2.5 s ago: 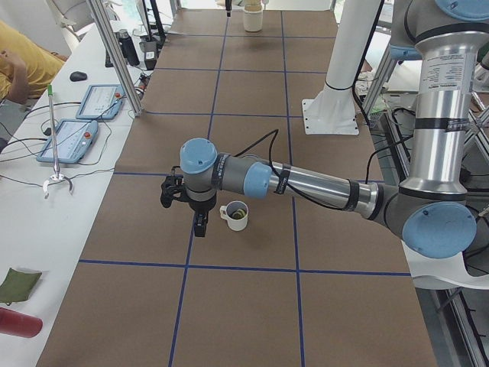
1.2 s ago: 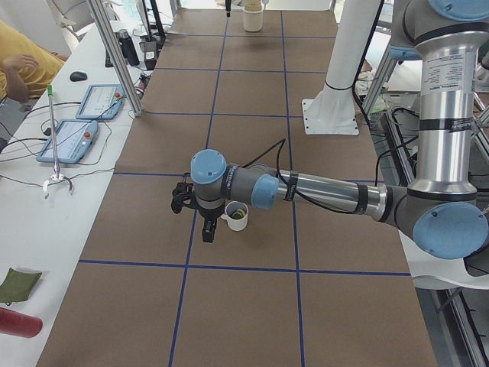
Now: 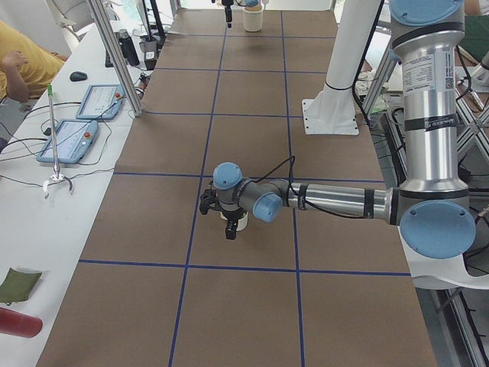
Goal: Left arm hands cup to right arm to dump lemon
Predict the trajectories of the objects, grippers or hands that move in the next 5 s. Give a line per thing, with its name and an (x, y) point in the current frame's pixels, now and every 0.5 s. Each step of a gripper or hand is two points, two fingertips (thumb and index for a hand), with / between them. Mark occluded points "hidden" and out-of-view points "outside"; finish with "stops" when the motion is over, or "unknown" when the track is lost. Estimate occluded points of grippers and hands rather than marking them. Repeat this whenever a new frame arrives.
white mug: (236, 216) (236, 211) (235, 207) (225, 174) (212, 133) (215, 115) (220, 99) (223, 87) (225, 82) (227, 77) (230, 75)
robot's left gripper: (233, 236)/(238, 215) (232, 235)/(236, 216) (234, 218)/(235, 215) (228, 183)/(229, 182) (218, 137)/(218, 137) (222, 102)/(221, 102) (228, 90)/(228, 89) (224, 85)/(223, 85) (225, 77)/(225, 77) (232, 73)/(232, 73) (235, 70)/(234, 69)
robot's right gripper: (231, 28)/(229, 23) (231, 28)/(229, 23) (230, 28)/(228, 23) (226, 33)/(226, 29) (220, 45)/(223, 43) (220, 54)/(222, 54) (229, 70)/(228, 68) (241, 82)/(236, 76) (245, 83)/(241, 75) (245, 77)/(242, 69) (245, 75)/(242, 66)

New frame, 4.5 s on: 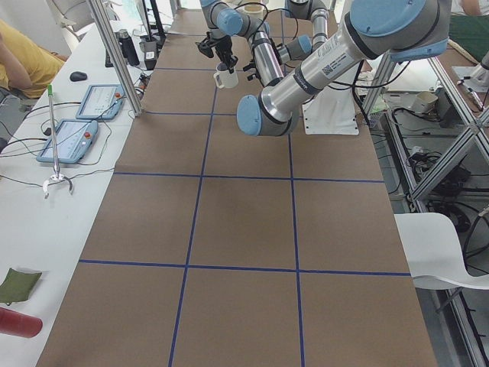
white mug: (227, 76) (230, 75) (234, 73) (238, 72) (239, 71) (240, 70) (240, 70) (241, 69) (240, 67) (234, 59) (230, 50)
robot's left gripper: (232, 73)/(232, 73) (235, 70)/(234, 69) (240, 69)/(240, 69) (244, 68)/(244, 67) (247, 67)/(246, 66) (247, 66)/(247, 66) (248, 66)/(247, 66) (251, 66)/(245, 63) (244, 57)/(231, 49) (235, 57)/(221, 48) (232, 61)/(218, 52)
robot's right gripper: (246, 77)/(242, 69) (245, 75)/(241, 66) (244, 74)/(241, 65) (244, 75)/(241, 65) (244, 76)/(241, 66) (244, 75)/(241, 66) (243, 76)/(241, 66) (243, 75)/(241, 67) (243, 74)/(240, 66) (237, 64)/(235, 58) (232, 48)/(230, 43)

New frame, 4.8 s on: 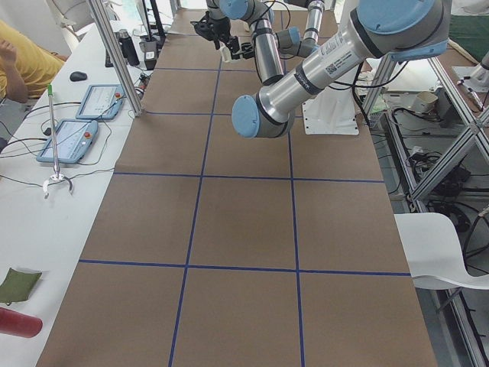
human hand on the left: (5, 43)/(15, 47) (3, 37)/(14, 43) (4, 38)/(14, 44) (5, 40)/(14, 46) (5, 42)/(15, 48) (6, 42)/(15, 48) (7, 42)/(16, 48) (8, 41)/(17, 48) (18, 42)/(27, 46) (31, 42)/(39, 45) (41, 43)/(49, 43)
robot's left gripper: (233, 59)/(219, 50) (230, 67)/(217, 58) (229, 73)/(216, 64) (225, 77)/(213, 68) (218, 83)/(207, 72) (216, 82)/(205, 72) (215, 82)/(204, 72) (215, 82)/(204, 72) (213, 82)/(202, 71) (210, 80)/(200, 69) (208, 76)/(198, 65)
robot's right gripper: (233, 55)/(231, 50) (231, 40)/(231, 36) (229, 27)/(230, 25) (222, 16)/(223, 13) (227, 4)/(230, 4) outside/(246, 3) outside/(255, 5) outside/(256, 6) outside/(255, 6) outside/(253, 3) outside/(254, 2)

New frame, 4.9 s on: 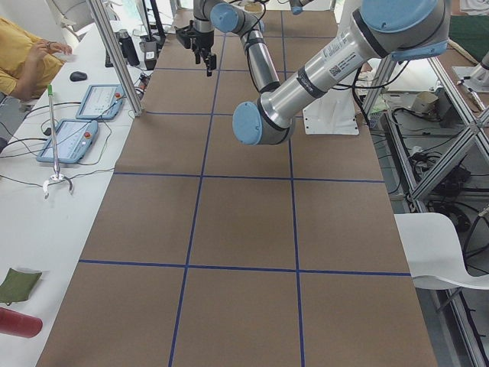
white mug: hidden hidden hidden hidden hidden hidden hidden hidden (212, 67) (218, 70) (222, 70)
human hand on the left: (41, 43)/(49, 43) (42, 45)/(50, 46) (43, 46)/(51, 50) (44, 48)/(52, 53) (44, 47)/(51, 50) (43, 46)/(50, 47) (43, 45)/(50, 46) (43, 44)/(50, 45) (42, 44)/(49, 45) stops
human hand on the right: (65, 52)/(71, 52) (60, 53)/(65, 55) (55, 54)/(60, 58) (50, 55)/(54, 60) (49, 50)/(53, 56) (47, 45)/(52, 51) stops
robot's left gripper: (209, 77)/(199, 65) (207, 75)/(197, 64) (206, 74)/(197, 62) (206, 73)/(197, 62) (206, 73)/(197, 61) (206, 73)/(197, 61) (206, 74)/(198, 62) (212, 69)/(205, 58) (223, 65)/(216, 55) (228, 66)/(221, 56) (229, 69)/(222, 60)
robot's right gripper: outside/(254, 2) outside/(255, 1) outside outside outside outside/(218, 8) (199, 32)/(203, 36) (205, 64)/(207, 59) (214, 75)/(215, 67) (222, 77)/(223, 69) (224, 75)/(224, 66)

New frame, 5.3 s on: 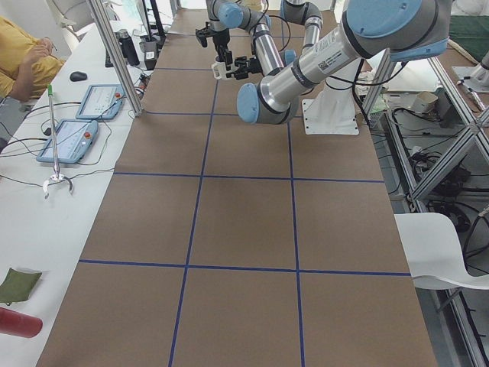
white mug: (222, 69) (223, 68) (223, 68) (224, 67) (224, 67) (224, 65) (223, 63) (221, 76) (219, 92) (222, 129) (225, 167)
human hand on the left: (40, 46)/(50, 50) (39, 46)/(48, 50) (38, 46)/(47, 50) (40, 49)/(48, 53) (44, 54)/(53, 58) (51, 57)/(60, 62) (59, 60)/(69, 65) stops
human hand on the right: (44, 46)/(50, 52) (44, 46)/(49, 53) (44, 47)/(49, 53) (46, 50)/(51, 56) (50, 54)/(56, 60) (55, 56)/(61, 61) (60, 56)/(65, 60) stops
robot's left gripper: (229, 71)/(223, 63) (230, 69)/(225, 62) (231, 68)/(227, 62) (231, 66)/(229, 64) (231, 65)/(231, 64) (232, 64)/(231, 64) (227, 61)/(227, 60) (219, 59)/(218, 59) (222, 90)/(222, 90) (218, 141)/(219, 140) (223, 183)/(223, 182)
robot's right gripper: (224, 73)/(225, 64) (225, 74)/(225, 65) (225, 73)/(225, 64) (225, 73)/(225, 64) (225, 74)/(226, 64) (227, 75)/(227, 65) (231, 78)/(231, 68) (234, 77)/(233, 68) (228, 74)/(228, 65) (216, 70)/(216, 60) (210, 56)/(210, 48)

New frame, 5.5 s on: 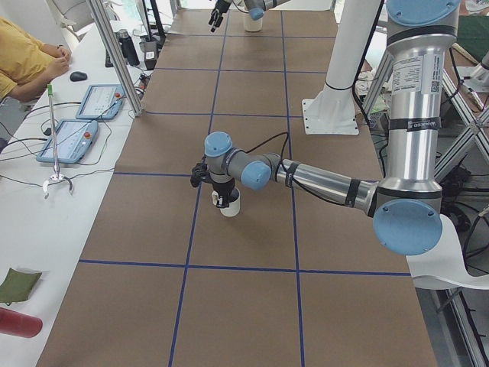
white mug: (228, 203) (235, 204) (241, 206) hidden hidden hidden hidden (242, 206) stops
robot's left gripper: (227, 206)/(227, 205) (235, 206)/(235, 205) (235, 210)/(237, 201) (220, 213)/(225, 192) (207, 239)/(213, 215) (203, 248)/(206, 222) (206, 244)/(209, 219) (208, 243)/(213, 217) (209, 243)/(214, 218) (211, 243)/(216, 217) (214, 245)/(219, 219)
robot's right gripper: (212, 31)/(210, 24) (215, 21)/(212, 15) (215, 21)/(213, 15) (220, 16)/(219, 10) (234, 9)/(231, 2) (247, 6)/outside (249, 9)/(247, 2) stops

